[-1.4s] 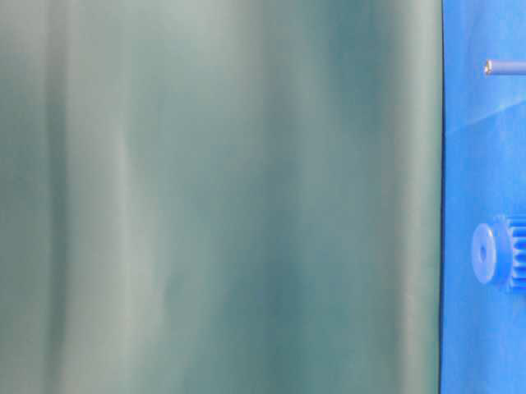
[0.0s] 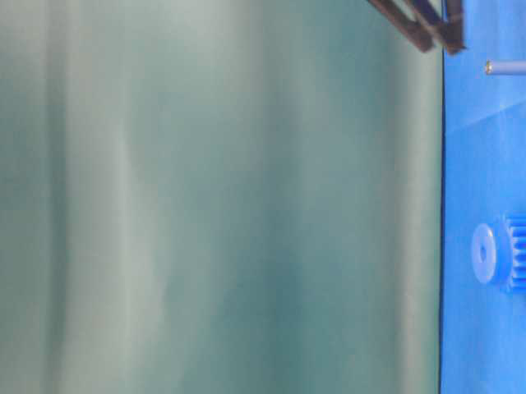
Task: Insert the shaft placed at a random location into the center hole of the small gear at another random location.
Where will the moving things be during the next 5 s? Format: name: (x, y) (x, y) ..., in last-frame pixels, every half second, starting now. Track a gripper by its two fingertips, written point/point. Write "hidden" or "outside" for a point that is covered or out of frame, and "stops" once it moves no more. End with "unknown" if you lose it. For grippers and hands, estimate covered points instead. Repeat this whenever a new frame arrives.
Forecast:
light blue cylindrical shaft: (517, 68) (517, 68) (517, 68) (517, 65) (479, 85) (440, 105) (419, 225) (413, 252) (446, 251) (450, 252) (401, 256)
black robot gripper: (455, 50)/(427, 48) (513, 82)/(481, 75) (496, 85)/(486, 84) (494, 82)/(485, 81) (454, 102)/(446, 101) (413, 123)/(406, 121) (397, 243)/(391, 242) (391, 269)/(386, 266) (425, 269)/(419, 267) (427, 271)/(422, 268) (378, 272)/(373, 270)

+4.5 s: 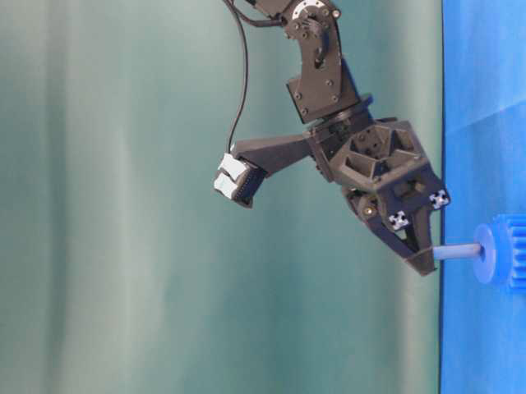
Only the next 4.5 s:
light blue cylindrical shaft: (450, 252) (400, 256) (434, 254) (432, 254) (425, 255) (452, 254) (478, 254) hidden hidden hidden
black robot gripper: (427, 271)/(422, 268) (377, 273)/(372, 270) (410, 272)/(406, 269) (409, 271)/(404, 269) (401, 271)/(396, 269) (429, 271)/(424, 269) (456, 272)/(451, 269) (475, 272)/(470, 269) (476, 273)/(469, 270) (482, 281)/(462, 272)

